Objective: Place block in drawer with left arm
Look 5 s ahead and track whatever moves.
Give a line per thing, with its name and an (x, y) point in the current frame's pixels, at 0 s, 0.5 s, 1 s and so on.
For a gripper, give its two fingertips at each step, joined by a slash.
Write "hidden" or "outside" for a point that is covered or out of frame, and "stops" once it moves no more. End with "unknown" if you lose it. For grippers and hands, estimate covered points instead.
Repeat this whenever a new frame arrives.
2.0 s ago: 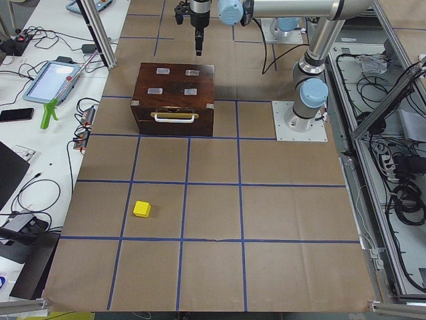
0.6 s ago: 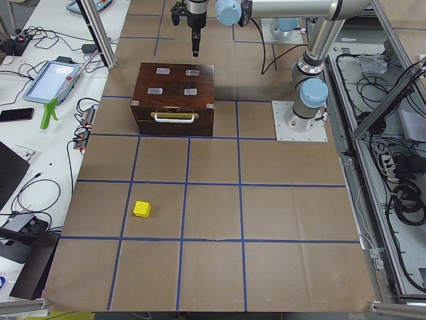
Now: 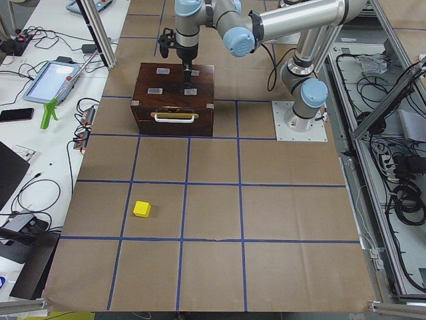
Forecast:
wooden drawer with white handle: (174, 113) (174, 113) (174, 113) (174, 113) (174, 113) (174, 113) (174, 114) (174, 115) (173, 118) (173, 120) (172, 123)
black robot gripper: (187, 83)/(188, 79) (185, 108)/(185, 103) (183, 121)/(184, 115) (182, 129)/(182, 122) (181, 134)/(181, 128) (180, 139)/(181, 133) (177, 143)/(178, 137) (175, 146)/(175, 141) (172, 151)/(173, 146) (170, 155)/(171, 151) (169, 161)/(170, 156)

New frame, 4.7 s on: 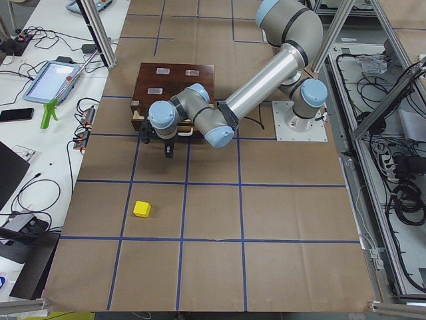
black robot gripper: (169, 157)/(170, 153) (169, 163)/(170, 158) (169, 169)/(170, 163) (167, 173)/(167, 167) (163, 173)/(164, 166) (156, 178)/(157, 172) (143, 192)/(146, 185) (131, 206)/(134, 199) (128, 214)/(132, 206) (132, 218)/(136, 207) (138, 215)/(142, 203)

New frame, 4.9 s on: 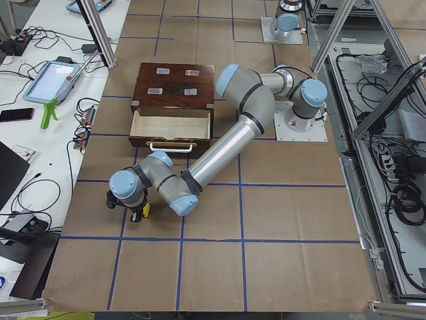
yellow block: (141, 209) (150, 190) (159, 170) (168, 149) (179, 129) (184, 119) (184, 122) (184, 124) (184, 126) stops
black robot gripper: (135, 221)/(140, 209) (145, 200)/(149, 188) (155, 179)/(158, 168) (166, 157)/(168, 147) (178, 136)/(179, 126) (185, 125)/(186, 116) (185, 128)/(185, 119) (185, 124)/(186, 115) (187, 110)/(188, 101) (189, 95)/(190, 88) (193, 81)/(193, 74)

